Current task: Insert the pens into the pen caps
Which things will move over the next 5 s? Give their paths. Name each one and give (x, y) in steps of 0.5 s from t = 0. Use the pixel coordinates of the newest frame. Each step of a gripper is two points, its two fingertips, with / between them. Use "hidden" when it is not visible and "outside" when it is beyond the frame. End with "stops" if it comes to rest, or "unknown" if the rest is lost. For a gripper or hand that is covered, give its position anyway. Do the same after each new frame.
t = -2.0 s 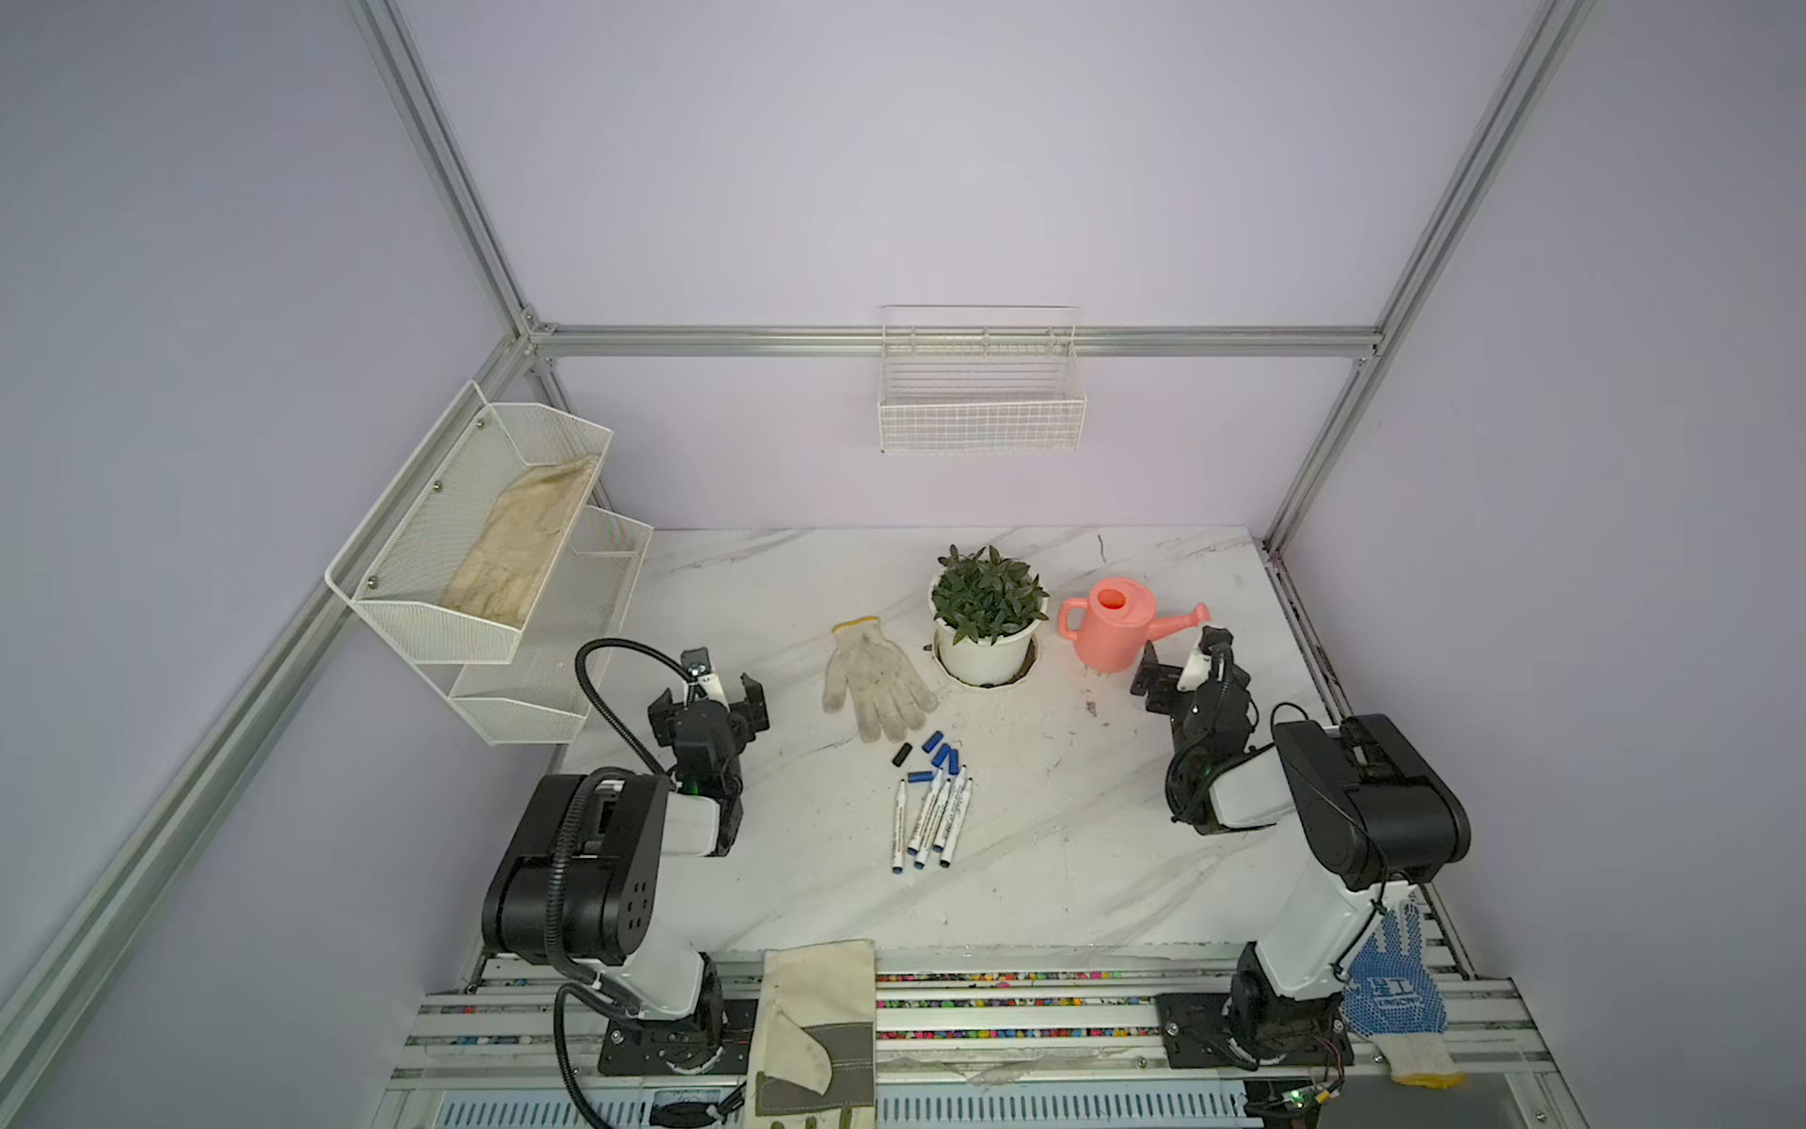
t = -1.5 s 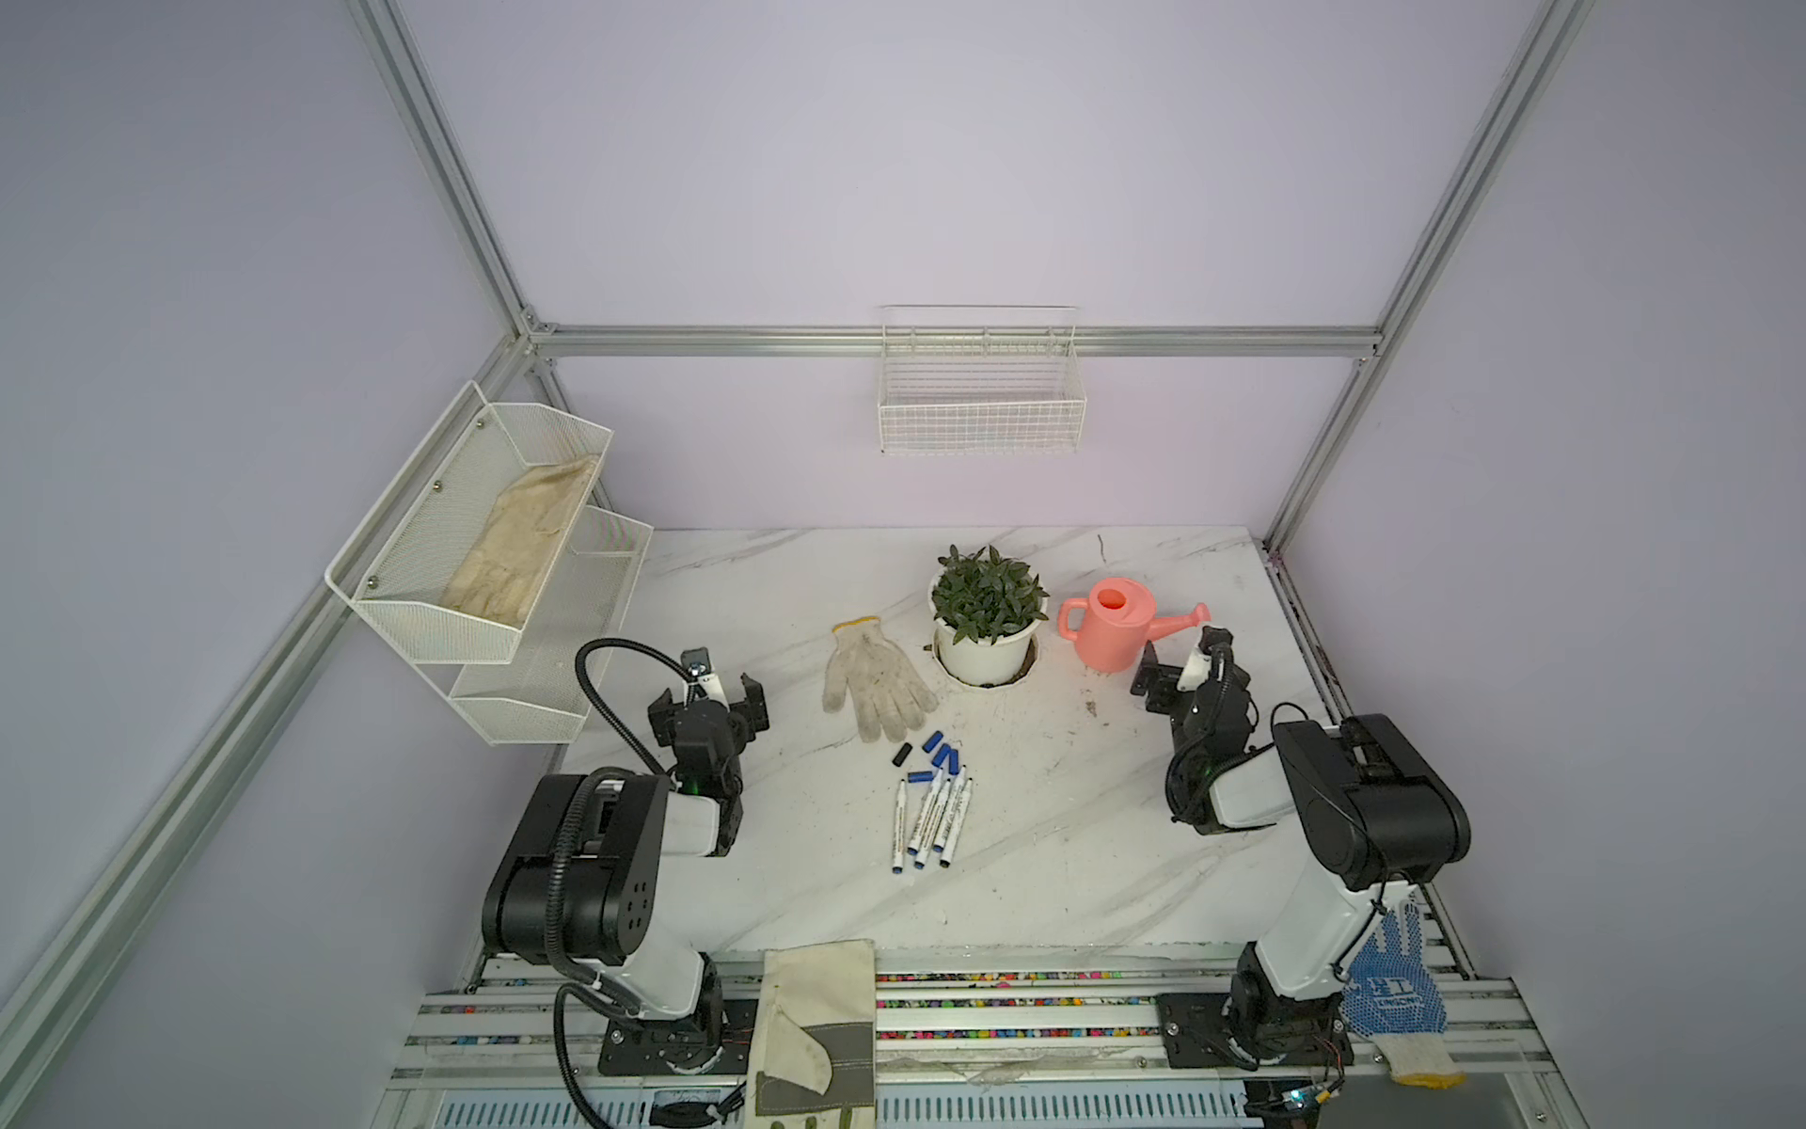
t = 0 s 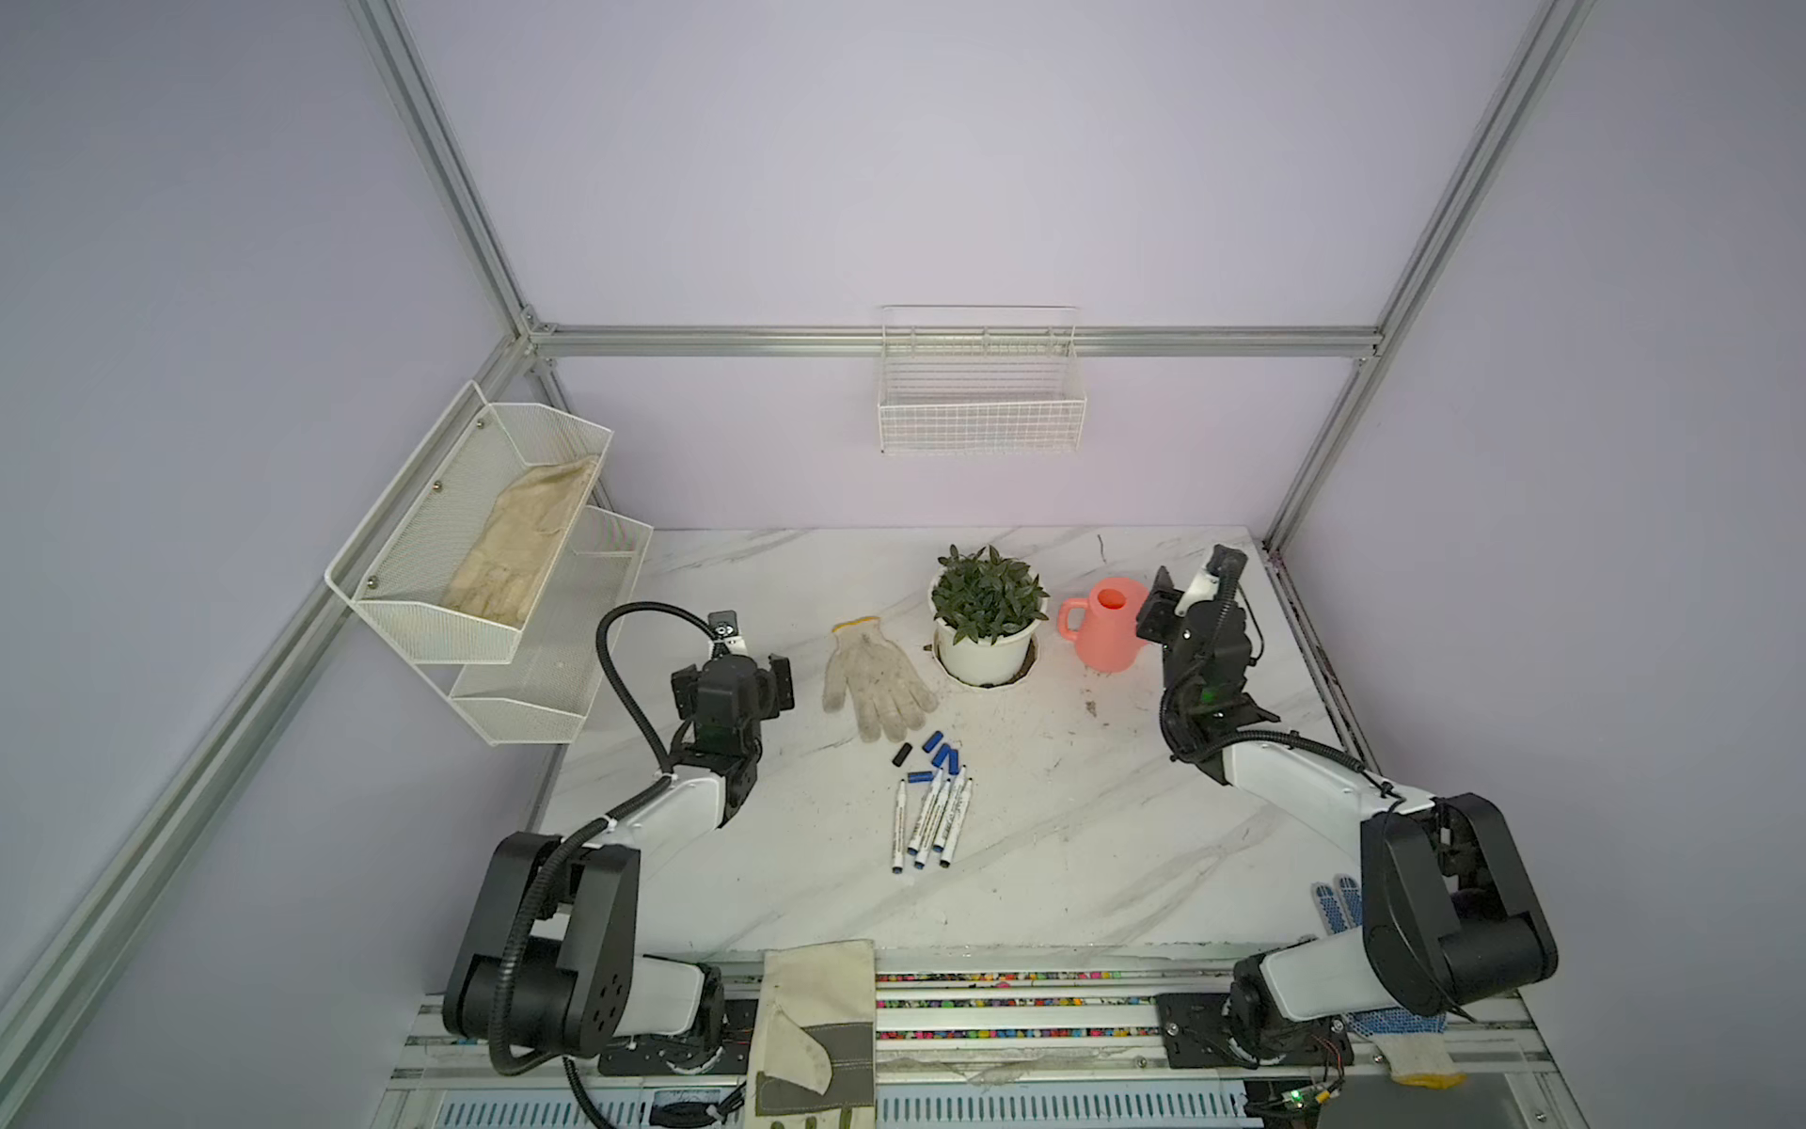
white marker pen: (897, 827) (897, 827) (897, 827) (892, 827) (883, 827) (914, 664) (936, 653) (943, 646) (946, 643) (965, 627) (965, 627)
robot's left gripper: (701, 668)/(772, 659) (833, 749)/(903, 757) (862, 796)/(910, 807) (877, 821)/(899, 826) (882, 821)/(888, 822) (917, 652)/(923, 652) (942, 645)/(948, 646) (945, 629)/(951, 630) (932, 630)/(964, 636) (925, 642)/(950, 652) (964, 637)/(980, 648)
robot's right gripper: (1160, 569)/(1201, 581) (1075, 561)/(1116, 564) (1036, 560)/(1072, 558) (1024, 556)/(1059, 554) (1022, 560)/(1056, 558) (942, 602)/(974, 584) (931, 608)/(957, 590) (931, 611)/(947, 599) (932, 610)/(938, 605) (956, 601)/(961, 596) (954, 606)/(958, 601)

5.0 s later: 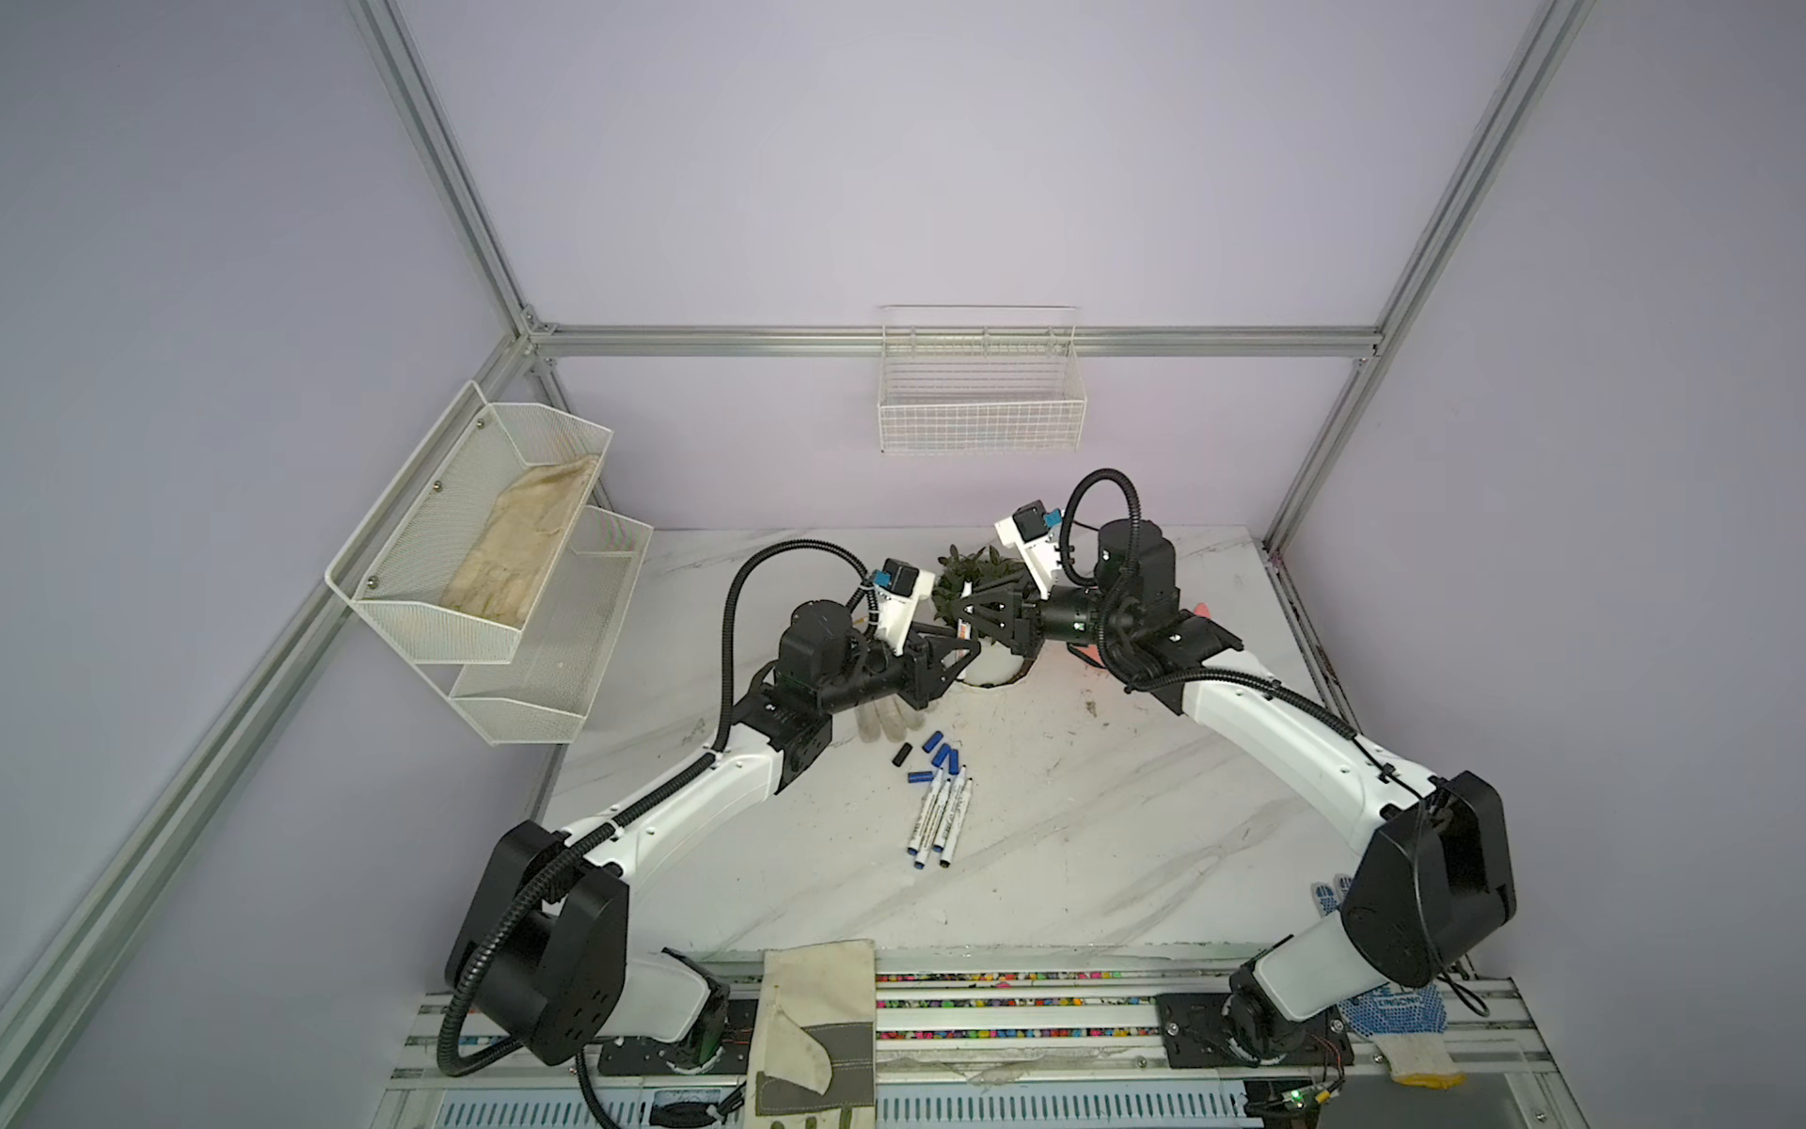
white marker pen: (965, 627) (962, 629) (842, 660) (821, 685) (818, 693) (816, 701) (848, 699) (894, 702) (918, 702) stops
blue pen cap: (954, 762) (954, 762) (954, 762) (954, 762) (954, 762) (954, 764) (952, 725) (937, 650) (920, 627) (918, 642) (920, 644)
robot's left gripper: (964, 637)/(980, 648) (973, 636)/(978, 639) (845, 672)/(852, 670) (827, 693)/(834, 692) (825, 702)/(832, 700) (825, 708)/(832, 707) (845, 705)/(852, 704) (910, 702)/(917, 704) (926, 711)/(932, 714) stops
robot's right gripper: (954, 606)/(958, 601) (952, 608)/(959, 600) (906, 734)/(929, 713) (934, 745)/(959, 727) (946, 762)/(967, 748) (960, 754)/(973, 746) (959, 741)/(965, 738) (937, 584)/(942, 581) (909, 616)/(913, 613) (908, 630)/(912, 626) (909, 632)/(912, 629)

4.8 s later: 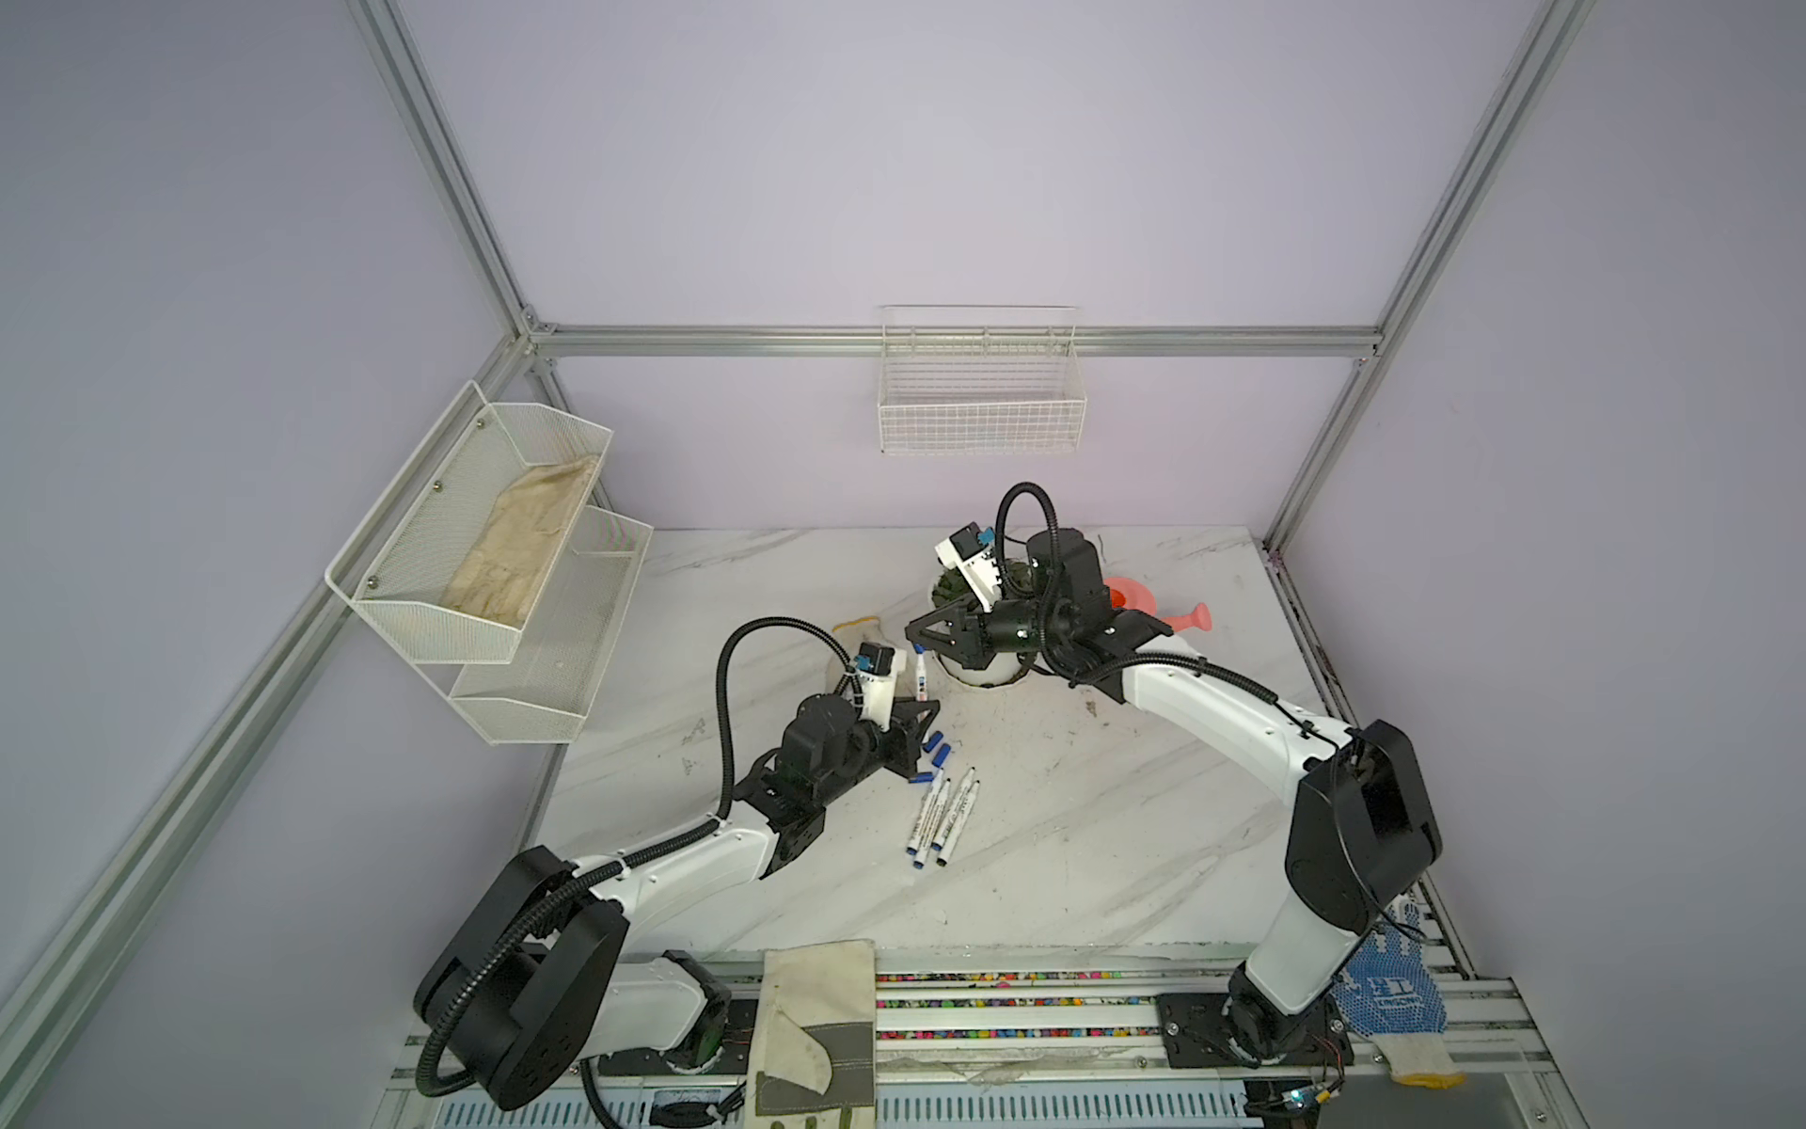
white marker pen: (923, 694) (923, 692) (936, 685) (944, 690) (944, 686) (943, 679) (943, 675) (947, 681) (950, 683) (957, 672) (965, 658)
blue pen cap: (920, 644) (920, 644) (934, 637) (948, 644) (953, 641) (952, 630) (953, 627) (958, 633) (961, 637) (967, 627) (976, 615)
robot's left gripper: (931, 703)/(937, 706) (931, 694)/(937, 696) (947, 678)/(952, 681) (955, 681)/(961, 684) (956, 665)/(962, 669) (956, 666)/(963, 670) (957, 658)/(964, 662) (964, 664)/(970, 668) stops
robot's right gripper: (909, 631)/(912, 628) (908, 635)/(911, 632) (929, 625)/(931, 622) (943, 634)/(946, 630) (950, 623)/(953, 619) (955, 628)/(960, 622) (966, 615)/(984, 599) (944, 610)/(958, 598) (947, 619)/(952, 614) (954, 612)/(958, 608) (966, 598)/(970, 594)

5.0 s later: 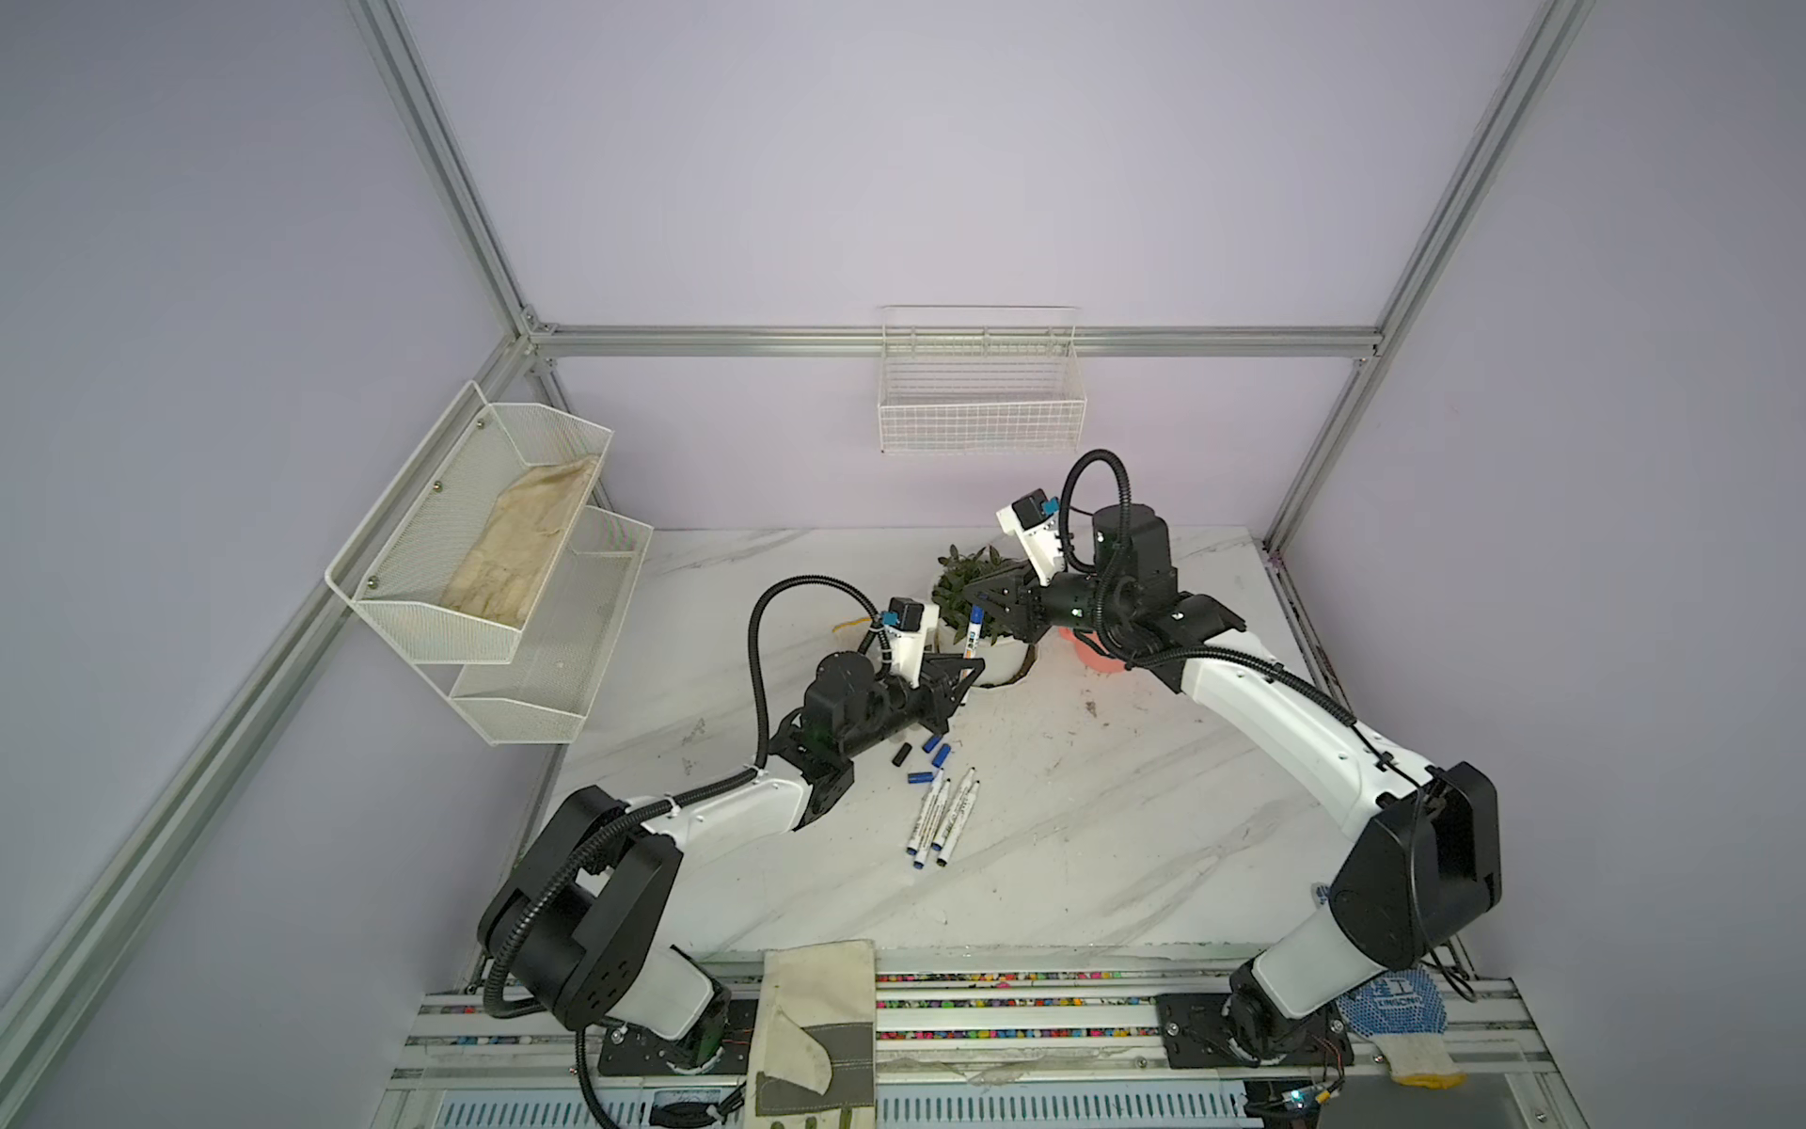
blue pen cap: (976, 615) (973, 625) (971, 632) hidden (977, 632) (978, 630) (965, 615) (937, 590) stops
robot's left gripper: (971, 655)/(977, 658) (967, 676)/(974, 678) (970, 676)/(977, 678) (971, 671)/(978, 674) (977, 668)/(983, 670) (959, 659)/(965, 662) (967, 654)/(973, 657) (945, 628)/(952, 630) stops

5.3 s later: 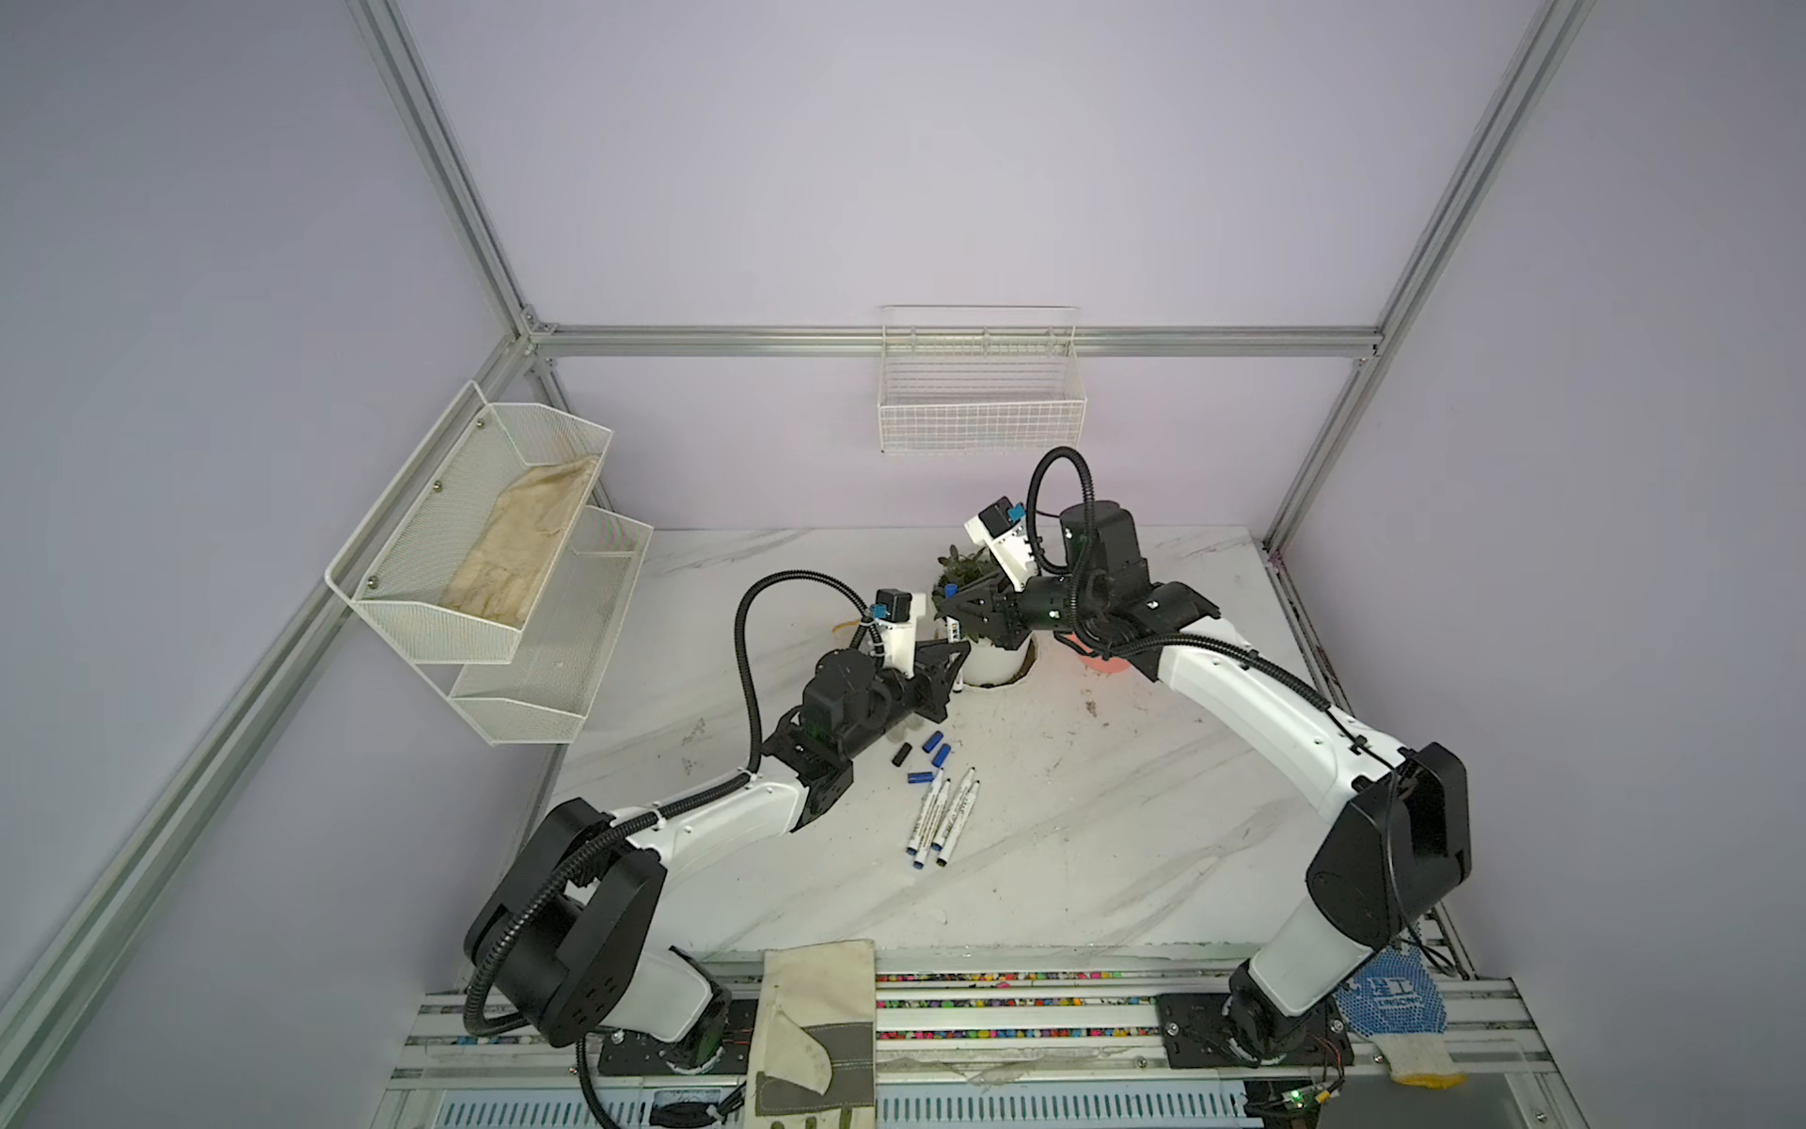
white marker pen: (954, 646) (951, 658) (945, 652) (943, 649) (917, 612) (880, 692) stops
blue pen cap: (951, 598) (951, 612) (948, 607) (945, 604) (903, 567) (872, 652) hidden hidden (883, 666) stops
robot's left gripper: (957, 638)/(962, 640) (959, 654)/(964, 656) (946, 645)/(952, 648) (953, 648)/(959, 650) (925, 606)/(931, 607) (879, 699)/(885, 699) (880, 698)/(891, 697) (881, 709)/(908, 711) (919, 786)/(941, 797) stops
robot's right gripper: (944, 613)/(949, 608) (947, 630)/(952, 625) (946, 623)/(952, 619) (943, 625)/(948, 620) (964, 613)/(990, 592) (972, 592)/(1000, 578) (976, 601)/(1002, 590) stops

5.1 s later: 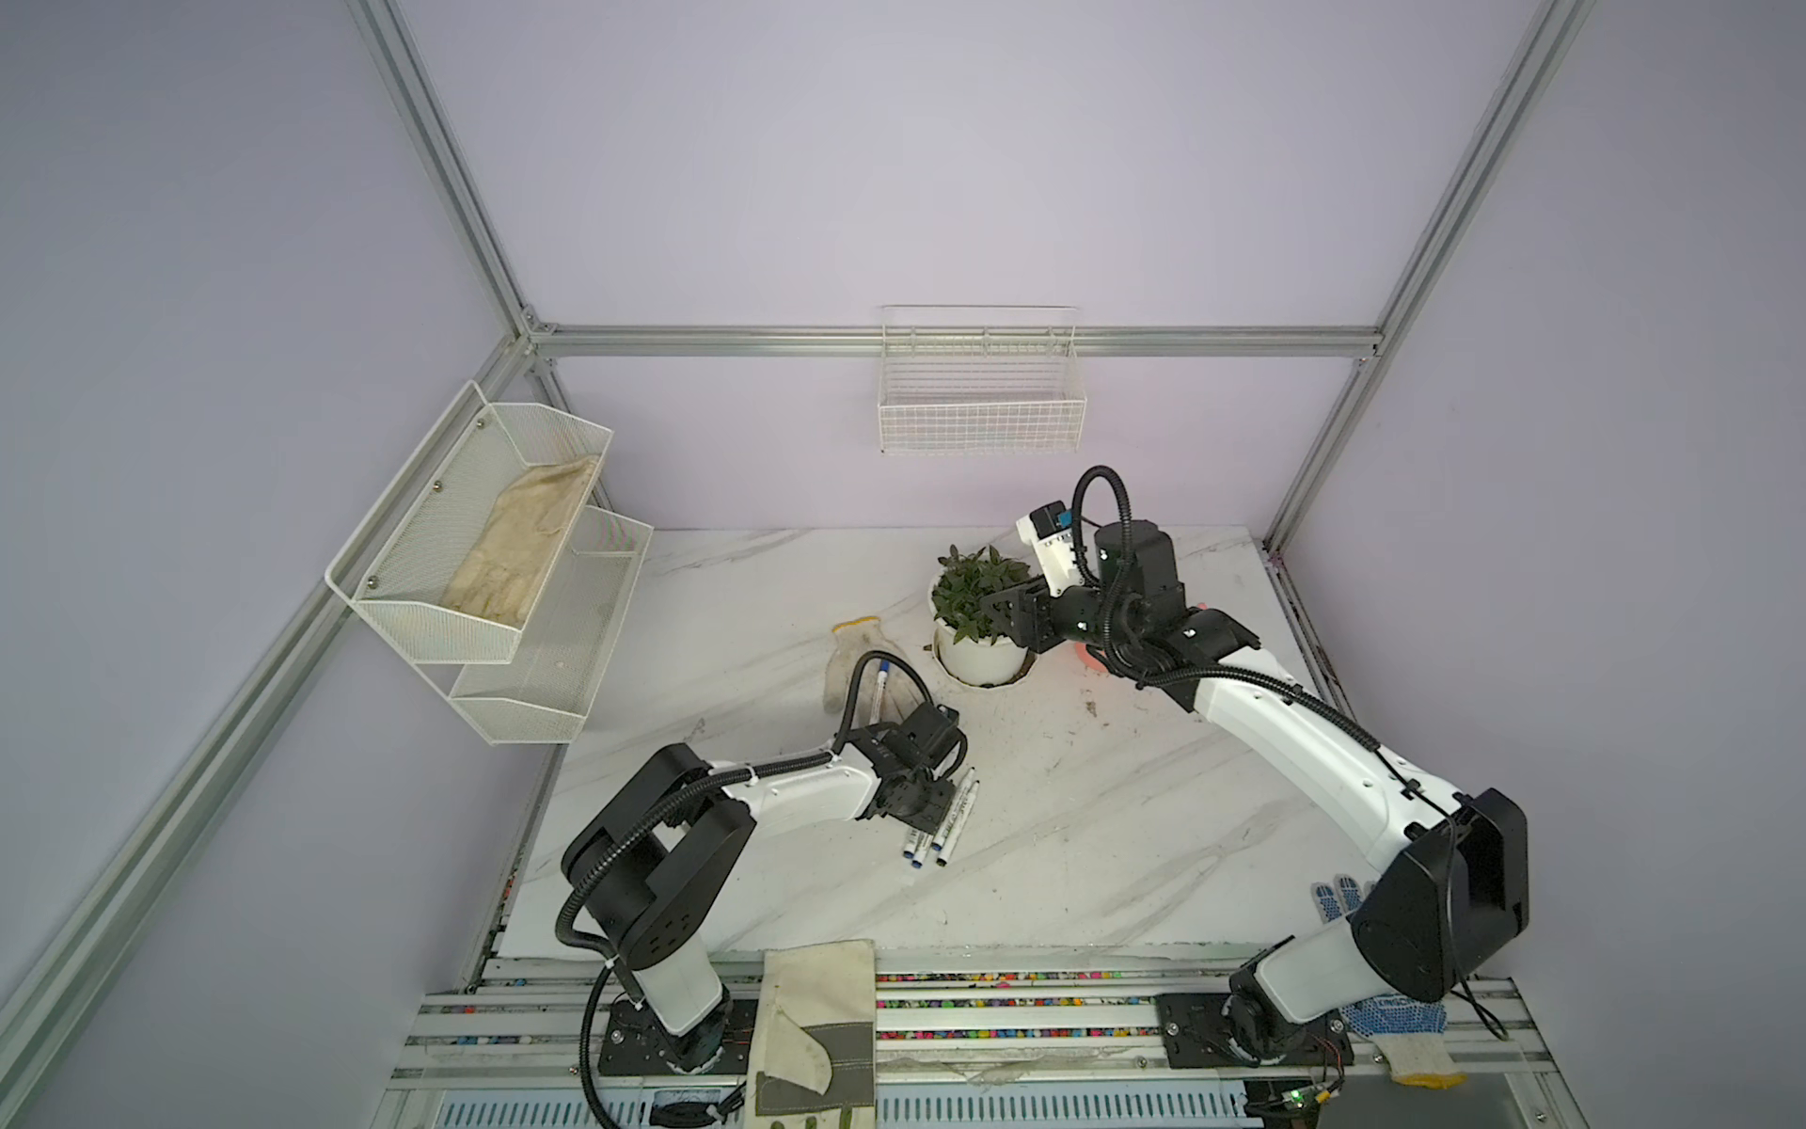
white marker pen: (920, 819) (920, 815) (920, 812) (929, 722) (949, 620) (965, 616) (974, 618) (990, 601) stops
robot's left gripper: (918, 801)/(931, 808) (926, 800)/(936, 806) (928, 804)/(932, 807) (933, 685)/(938, 687) (950, 595)/(955, 595) (966, 593)/(970, 594) (977, 600)/(981, 601) (944, 620)/(968, 629) (964, 659)/(989, 672) (981, 660)/(1002, 671) (989, 638)/(1004, 647)
robot's right gripper: (982, 603)/(1006, 592) (986, 603)/(1010, 592) (992, 598)/(1018, 587) (993, 595)/(1019, 582) (965, 632)/(984, 618) (957, 634)/(972, 625) (954, 628)/(960, 624) (967, 611)/(972, 608) stops

